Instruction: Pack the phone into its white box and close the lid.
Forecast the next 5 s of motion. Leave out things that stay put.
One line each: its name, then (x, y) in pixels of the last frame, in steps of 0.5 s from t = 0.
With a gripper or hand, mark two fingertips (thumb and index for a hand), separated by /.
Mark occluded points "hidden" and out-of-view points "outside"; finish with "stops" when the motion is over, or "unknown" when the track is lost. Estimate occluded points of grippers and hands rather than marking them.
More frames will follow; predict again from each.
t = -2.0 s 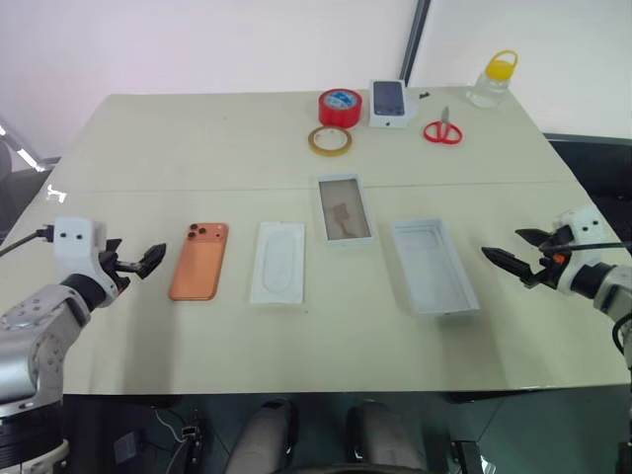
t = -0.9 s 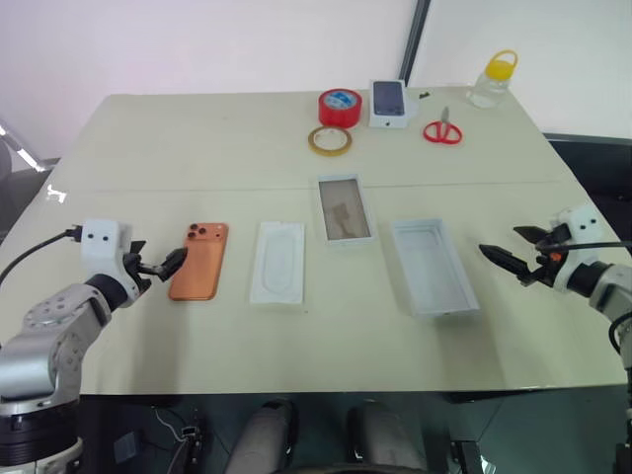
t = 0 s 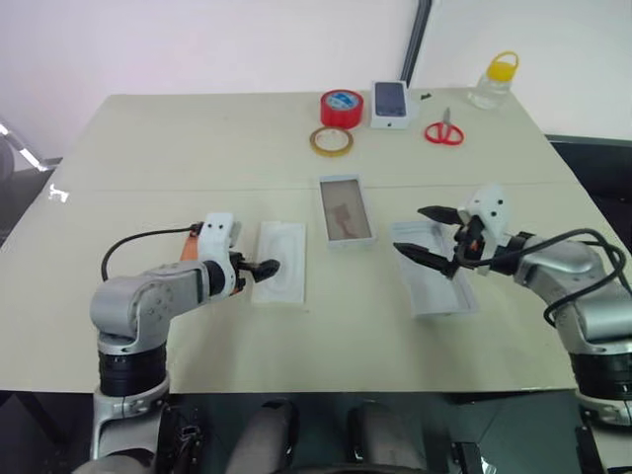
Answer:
white insert tray: (279, 263) (287, 264) (269, 226) (266, 224) (263, 222) (283, 232) (317, 250) (317, 251) (316, 259) stops
white box base: (347, 210) (351, 211) (351, 211) (338, 233) (326, 255) (319, 261) stops
left gripper: (279, 264)/(247, 261) (274, 265)/(275, 283) (253, 232)/(255, 245) (250, 230)/(250, 242) (247, 229)/(246, 239) (267, 236)/(266, 249) (300, 252)/(304, 268) (302, 251)/(302, 268) (304, 248)/(279, 265) (260, 241)/(231, 234) (250, 272)/(225, 247)
right gripper: (393, 244)/(417, 210) (378, 256)/(400, 220) (347, 267)/(360, 225) (333, 283)/(342, 256) (320, 300)/(324, 287) (320, 310)/(322, 293) (341, 320)/(341, 281) (340, 309)/(342, 270) (343, 290)/(346, 259) (337, 240)/(339, 236) (306, 236)/(308, 232)

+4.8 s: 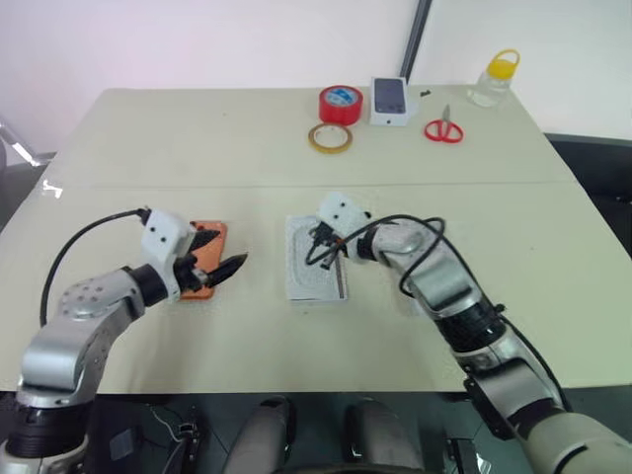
orange phone: (199, 260) (196, 259) (195, 259) (195, 259) (195, 259) (193, 260) (215, 261) (221, 261) (221, 260) (234, 247) (255, 225)
white insert tray: (312, 258) (311, 257) (322, 255) (322, 255) (322, 255) (318, 255) (320, 255) (320, 255) (318, 255) (324, 254) (335, 254)
white box base: (317, 260) (316, 259) (323, 256) (322, 256) (322, 256) (318, 256) (320, 256) (320, 256) (318, 256) (324, 255) (335, 255)
left gripper: (248, 255)/(220, 232) (253, 298)/(232, 270) (259, 296)/(237, 270) (223, 273)/(197, 269) (187, 250)/(158, 269) (203, 252)/(175, 270) (225, 255)/(198, 273) (231, 256)/(207, 273) (234, 257)/(212, 272) (242, 247)/(227, 259) (255, 228)/(249, 238)
right gripper: (309, 235)/(311, 231) (300, 237)/(302, 233) (314, 240)/(316, 236) (288, 244)/(290, 240) (262, 248)/(264, 244) (227, 266)/(228, 261) (232, 271)/(233, 266) (237, 273)/(238, 268) (240, 276)/(241, 271) (257, 262)/(259, 258) (284, 239)/(286, 235)

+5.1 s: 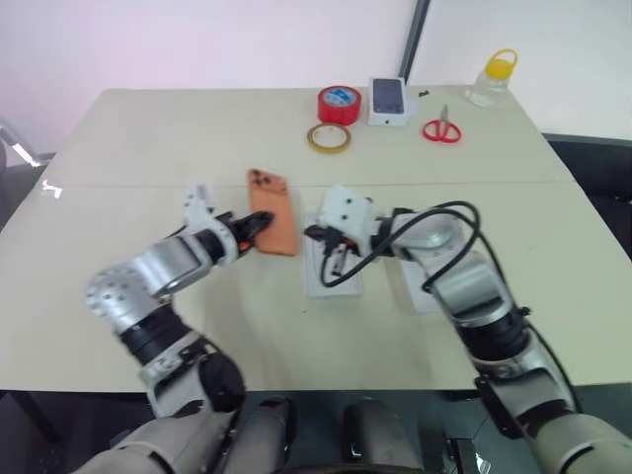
orange phone: (273, 212) (316, 237) (331, 249) (333, 251) (334, 251) (332, 251) (335, 251) (366, 271) (379, 279) stops
white insert tray: (333, 254) (330, 253) (333, 253) (333, 253) (334, 253) (332, 253) (335, 253) (366, 273) (379, 280) stops
white box base: (333, 255) (330, 254) (333, 254) (333, 254) (335, 254) (332, 254) (336, 254) (367, 273) (380, 281) stops
left gripper: (274, 215)/(267, 226) (317, 238)/(310, 247) (342, 239)/(315, 257) (327, 239)/(297, 253) (272, 252)/(245, 234) (272, 245)/(268, 242) (309, 256)/(307, 253) (338, 275)/(335, 271) (350, 289)/(348, 285) (344, 285)/(342, 281) (318, 276)/(316, 273)
right gripper: (303, 233)/(305, 229) (369, 226)/(371, 222) (370, 226)/(372, 222) (370, 227)/(372, 223) (362, 238)/(364, 234) (376, 247)/(377, 242) (362, 263)/(363, 258) (395, 287)/(395, 282) (408, 292)/(409, 287) (419, 288)/(420, 283) (418, 292)/(437, 259)

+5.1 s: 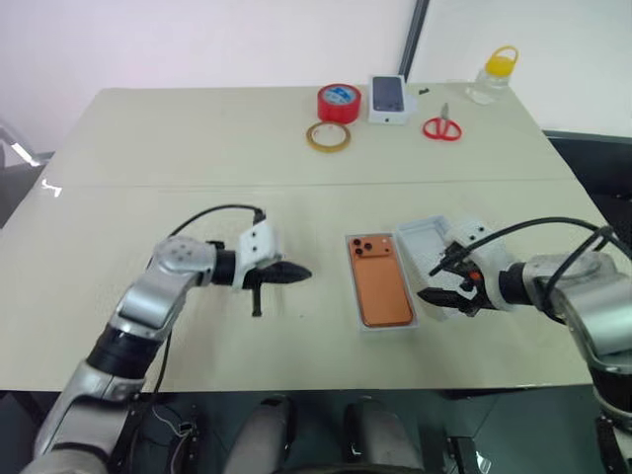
orange phone: (380, 280) (376, 280) (371, 279) (366, 277) (371, 278) (370, 278) (366, 277) (379, 269) (380, 269) hidden hidden
white insert tray: (380, 281) (376, 281) (371, 280) (366, 278) (371, 279) (370, 279) (366, 278) (379, 270) (380, 270) hidden hidden
white box base: (381, 282) (377, 282) (372, 281) (367, 279) (372, 280) (371, 280) (368, 279) (381, 270) stops
white box lid with phone picture: (443, 265) (405, 258) (356, 250) (307, 242) (333, 263) (348, 270) (355, 270) (360, 268) (360, 268) (373, 276) (383, 280)
left gripper: (312, 275)/(310, 272) (300, 275)/(298, 272) (290, 255)/(288, 252) (279, 235)/(278, 232) (307, 247)/(305, 244) (335, 256)/(333, 253) (347, 259)/(345, 256) (339, 255)/(337, 252) (301, 235)/(299, 232) (329, 259)/(327, 256) (352, 269)/(350, 266)
right gripper: (417, 293)/(440, 253) (386, 279)/(405, 251) (341, 262)/(357, 251) (296, 246)/(308, 252) (335, 260)/(354, 257) (368, 256)/(396, 241) (382, 261)/(411, 234) (411, 278)/(425, 253) (422, 254)/(424, 249) (408, 251)/(410, 246) (399, 243)/(401, 238)
human hand: outside outside outside outside outside (581, 113)/(587, 120) outside (564, 112)/(571, 119) (560, 113)/(567, 120) (558, 114)/(565, 122) (555, 116)/(562, 123)

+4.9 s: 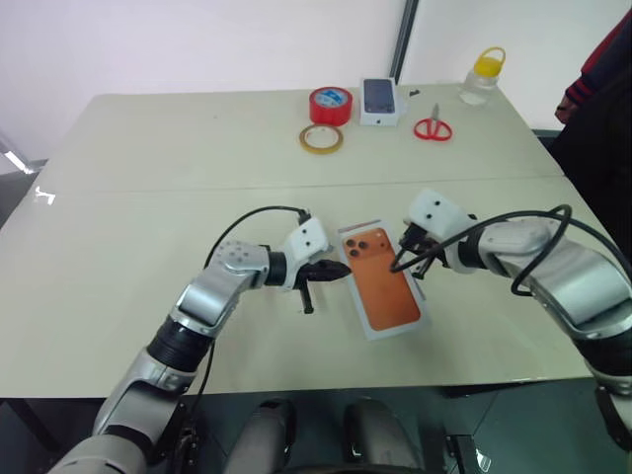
white box lid with phone picture: (383, 280) (382, 280) (382, 279) (381, 274) (385, 264) stops
left gripper: (352, 272)/(350, 269) (350, 267)/(348, 264) (338, 289)/(336, 286) (349, 282)/(347, 279) (354, 265)/(352, 262) (353, 264)/(351, 261) (351, 263)/(349, 260) (349, 258)/(347, 255) (353, 249)/(351, 246) stops
right gripper: (399, 245)/(401, 240) (403, 245)/(405, 240) (410, 266)/(412, 261) (407, 263)/(409, 258) (410, 250)/(412, 245) (405, 246)/(407, 242) (406, 243)/(408, 239) (414, 237)/(416, 233) (401, 232)/(403, 228) (387, 240)/(388, 236) (384, 248)/(386, 244)
human hand: (556, 116)/(563, 123) (553, 116)/(561, 124) (553, 117)/(561, 125) (553, 118)/(561, 126) (553, 118)/(561, 126) (551, 118)/(559, 126) (549, 118)/(557, 126) (548, 119)/(556, 127) (546, 120)/(554, 128) (544, 121)/(552, 129) (541, 120)/(549, 128)

